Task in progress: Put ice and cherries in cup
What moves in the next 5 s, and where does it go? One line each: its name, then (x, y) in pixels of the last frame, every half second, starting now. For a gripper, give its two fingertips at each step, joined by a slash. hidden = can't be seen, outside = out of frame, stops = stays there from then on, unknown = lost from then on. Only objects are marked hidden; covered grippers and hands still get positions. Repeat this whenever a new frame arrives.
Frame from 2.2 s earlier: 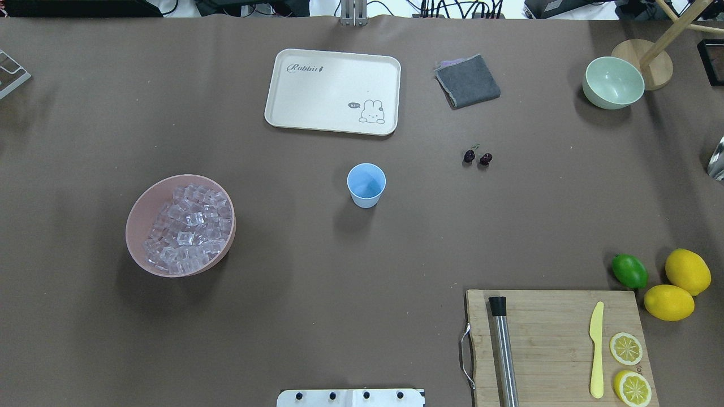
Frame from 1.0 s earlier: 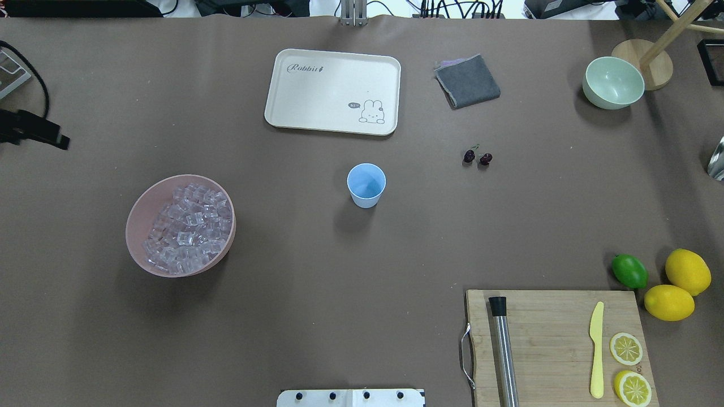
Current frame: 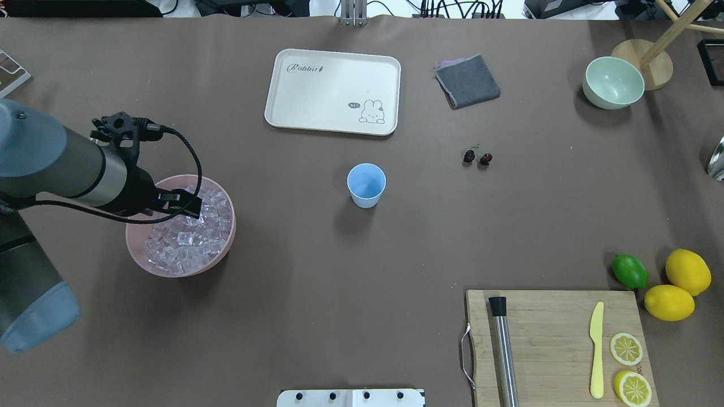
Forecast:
clear ice cube: (185, 239) (185, 239) (185, 239) (185, 239) (185, 239) (185, 239) (185, 239) (185, 236) (179, 219) (236, 184) (311, 143)
robot's left gripper: (154, 209)/(197, 213) (161, 207)/(200, 210) (166, 221)/(204, 224) (167, 227)/(202, 230) (168, 228)/(199, 231) (168, 234)/(196, 236) (175, 236)/(197, 237) (178, 238)/(191, 239) (172, 212)/(185, 212) (219, 148)/(234, 148) (308, 133)/(322, 133)

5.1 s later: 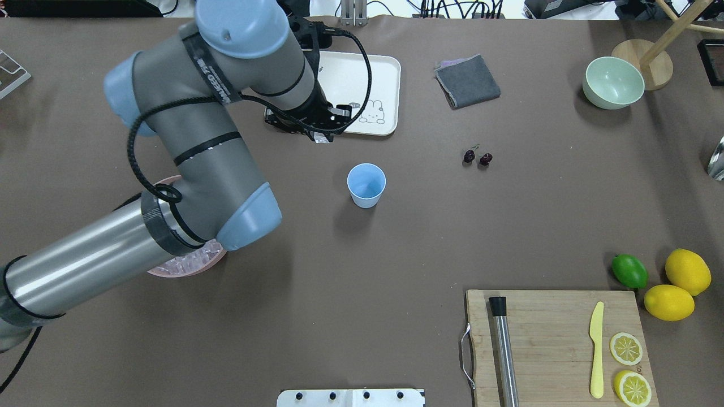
clear ice cube: (322, 137) hidden hidden hidden (368, 190) stops
robot's left gripper: (317, 136)/(331, 137) (364, 161)/(377, 163) (365, 172)/(378, 174) (361, 174)/(373, 177) (341, 154)/(376, 159) (231, 154)/(271, 155) (179, 190)/(222, 187) (182, 211)/(224, 211) (175, 217)/(216, 217) (189, 220)/(215, 220) (198, 218)/(209, 218)

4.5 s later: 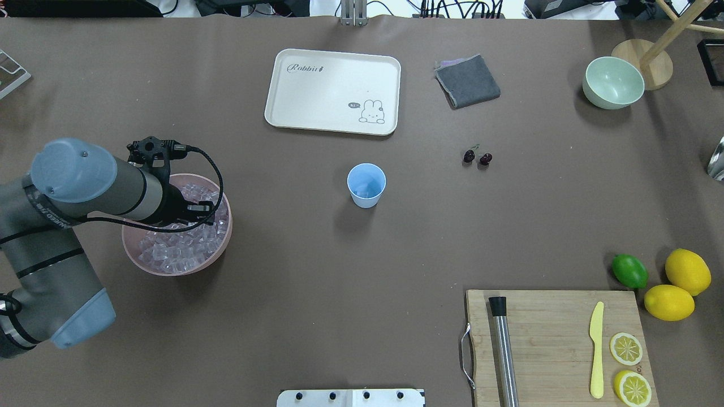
clear ice cube: (197, 223) (193, 216) (214, 187) (292, 135) (370, 145) (378, 160) (370, 167) (368, 184) stops
robot's left gripper: (190, 220)/(215, 220) (199, 217)/(209, 217) (192, 193)/(203, 193) (289, 128)/(301, 128) (375, 146)/(387, 147) (376, 154)/(388, 156) (367, 160)/(378, 162) (350, 161)/(381, 167) (245, 170)/(290, 177) (184, 193)/(223, 205) (186, 193)/(222, 206)

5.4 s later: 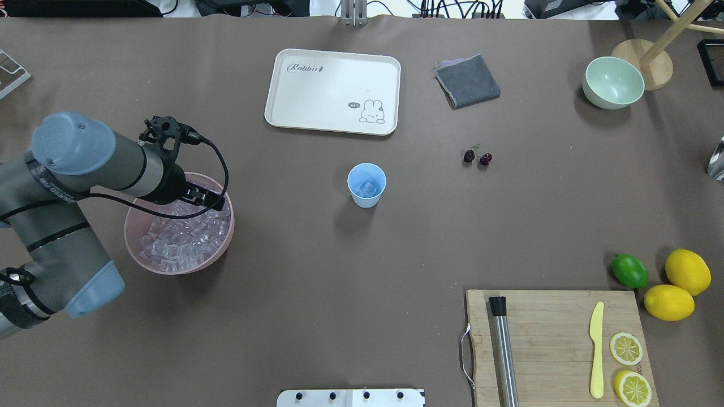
clear ice cube: (207, 210) (202, 206) (200, 193) (263, 160) (343, 149) (374, 169) (378, 177) (374, 181) stops
robot's left gripper: (191, 195)/(220, 205) (202, 199)/(216, 203) (195, 188)/(209, 192) (245, 143)/(260, 147) (366, 146)/(383, 149) (373, 161)/(389, 166) (365, 169)/(380, 174) (351, 164)/(387, 175) (237, 133)/(278, 143) (79, 104)/(119, 116) outside

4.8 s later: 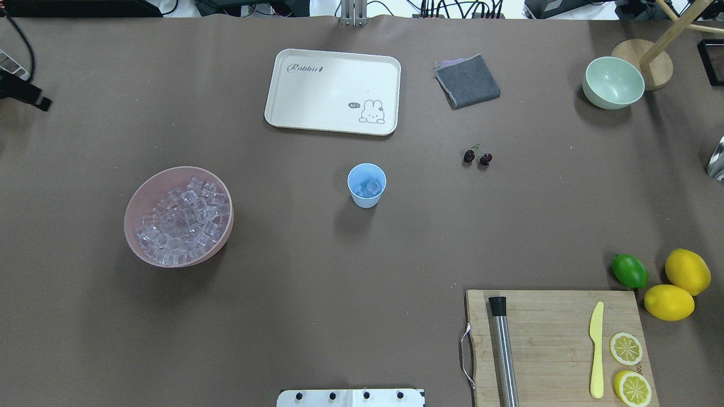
robot's left gripper: outside/(12, 105) outside outside outside outside stops
robot's right gripper: outside (639, 117)/(678, 112) (525, 118)/(566, 112) (497, 133)/(534, 125) (478, 151)/(513, 141) (472, 159)/(506, 148) (473, 159)/(504, 149) (473, 161)/(501, 152) (475, 162)/(493, 156) (475, 162)/(486, 159) (465, 151)/(474, 150)

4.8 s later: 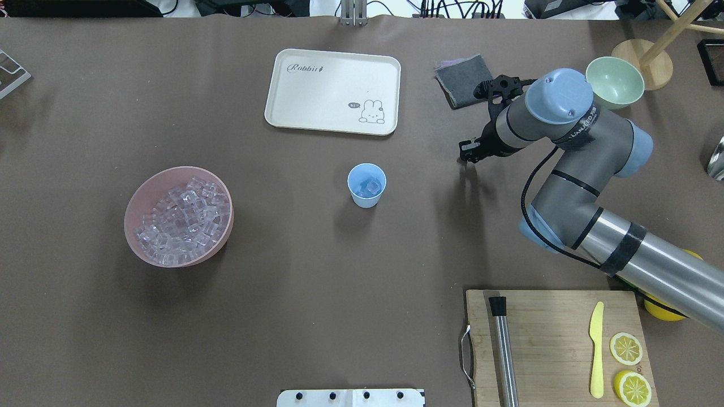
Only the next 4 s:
pair of dark cherries: (468, 157) (461, 147) (409, 155) (367, 166) (364, 181) (364, 189) stops
robot's right gripper: (471, 157)/(480, 156) (449, 140)/(459, 140) (388, 145)/(396, 146) (364, 167)/(372, 167) (362, 174)/(377, 175) (358, 162)/(397, 164) (484, 90)/(526, 84) (649, 47)/(688, 37) (696, 53)/outside

